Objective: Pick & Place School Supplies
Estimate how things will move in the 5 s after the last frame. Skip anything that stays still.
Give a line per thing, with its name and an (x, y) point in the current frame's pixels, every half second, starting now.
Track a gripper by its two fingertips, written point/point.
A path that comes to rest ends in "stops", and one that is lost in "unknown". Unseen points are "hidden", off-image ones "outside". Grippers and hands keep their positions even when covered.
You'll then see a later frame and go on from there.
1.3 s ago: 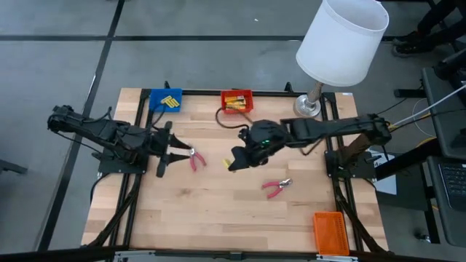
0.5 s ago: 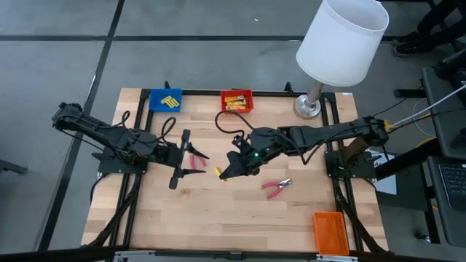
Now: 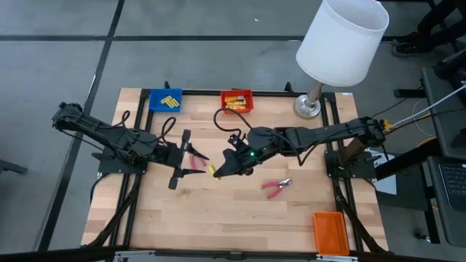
yellow battery: (215, 172) (212, 172) (209, 171) (207, 170) hidden hidden hidden hidden (178, 97) stops
robot's left gripper: (209, 160)/(206, 171) (209, 161)/(207, 171) (208, 166)/(207, 168) (207, 166)/(207, 166) (188, 133)/(189, 133) (173, 116)/(173, 115) (173, 108)/(173, 108) (168, 102)/(168, 102) (170, 96)/(172, 94) (195, 108)/(197, 108) (201, 156)/(201, 159)
robot's right gripper: (214, 176)/(216, 177) (209, 176)/(212, 176) (208, 175)/(210, 176) (205, 173)/(209, 173) (212, 175)/(221, 173) (222, 170)/(231, 166) (234, 166)/(243, 160) (242, 166)/(251, 159) (248, 163)/(257, 157) (252, 157)/(261, 151) (252, 154)/(261, 147)

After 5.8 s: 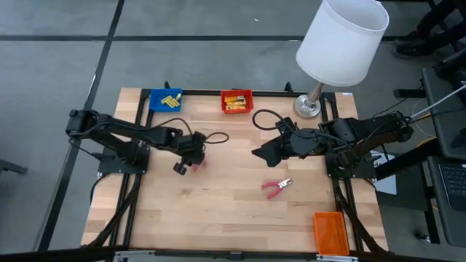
pink-handled pliers: (195, 157) (195, 157) (199, 153) (217, 135) (232, 123) (244, 126) (247, 128) (247, 128) (247, 128) (288, 188) (325, 239)
robot's left gripper: (202, 156)/(199, 160) (203, 156)/(200, 160) (203, 157)/(202, 158) (224, 119)/(224, 119) (237, 110)/(236, 110) (253, 119)/(253, 119) (254, 121)/(254, 121) (254, 122)/(254, 122) (249, 111)/(247, 115) (215, 96)/(217, 102) (214, 104)/(215, 111)
robot's right gripper: (252, 152)/(261, 147) (253, 154)/(262, 149) (253, 155)/(263, 151) (251, 157)/(254, 148) (246, 135)/(251, 124) (244, 129)/(250, 119) (240, 127)/(246, 118) (242, 122)/(243, 121) (242, 123)/(243, 122) (275, 179)/(277, 178) (309, 224)/(310, 223)

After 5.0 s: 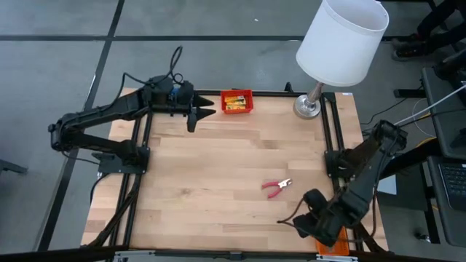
pink-handled pliers: (325, 239) hidden hidden hidden hidden hidden hidden (323, 225) stops
robot's left gripper: (214, 104)/(215, 111) (216, 109)/(218, 115) (215, 106)/(218, 112) (215, 104)/(218, 109) (214, 103)/(218, 109) (214, 103)/(218, 109) (214, 104)/(218, 109) (214, 104)/(218, 109) (214, 107)/(217, 113) (214, 115)/(216, 121) (214, 119)/(216, 125)
robot's right gripper: (309, 224)/(310, 223) (314, 222)/(316, 222) (325, 227)/(327, 226) (325, 228)/(327, 227) (322, 227)/(324, 226) (320, 226)/(322, 225) (318, 226)/(324, 222) (303, 208)/(310, 202) (273, 184)/(277, 176) (271, 184)/(269, 177) (270, 189)/(268, 182)

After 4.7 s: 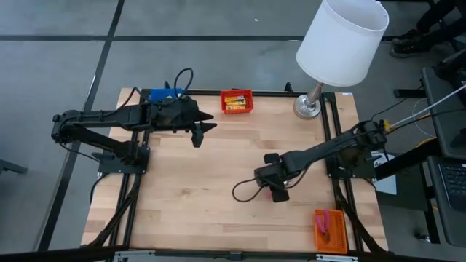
pink-handled pliers: (277, 187) (273, 185) (273, 182) (294, 182) (312, 210) (327, 227) (328, 228) (328, 228) (327, 230) stops
robot's left gripper: (213, 117)/(216, 124) (214, 120)/(216, 126) (214, 120)/(217, 126) (214, 120)/(216, 127) (213, 119)/(216, 125) (212, 116)/(216, 122) (213, 114)/(217, 119) (213, 114)/(217, 119) (213, 115)/(217, 120) (207, 117)/(211, 122) (178, 121)/(181, 127)
robot's right gripper: (271, 186)/(269, 179) (269, 189)/(268, 182) (262, 172)/(263, 171) (291, 169)/(293, 168) (311, 203)/(312, 202) (324, 221)/(325, 220) (327, 221)/(328, 220) (326, 220)/(327, 219) (323, 222)/(327, 216) (288, 193)/(292, 188) (257, 164)/(260, 159)

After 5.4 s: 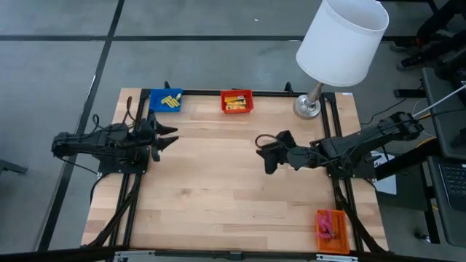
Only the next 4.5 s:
robot's left gripper: (179, 130)/(180, 137) (183, 141)/(183, 148) (187, 144)/(187, 151) stops
robot's right gripper: (256, 151)/(260, 148) (261, 143)/(265, 140) (262, 145)/(266, 141) (250, 159)/(253, 153) (257, 140)/(257, 133) (283, 145)/(282, 139) (287, 147)/(287, 141) (292, 149)/(292, 143) stops

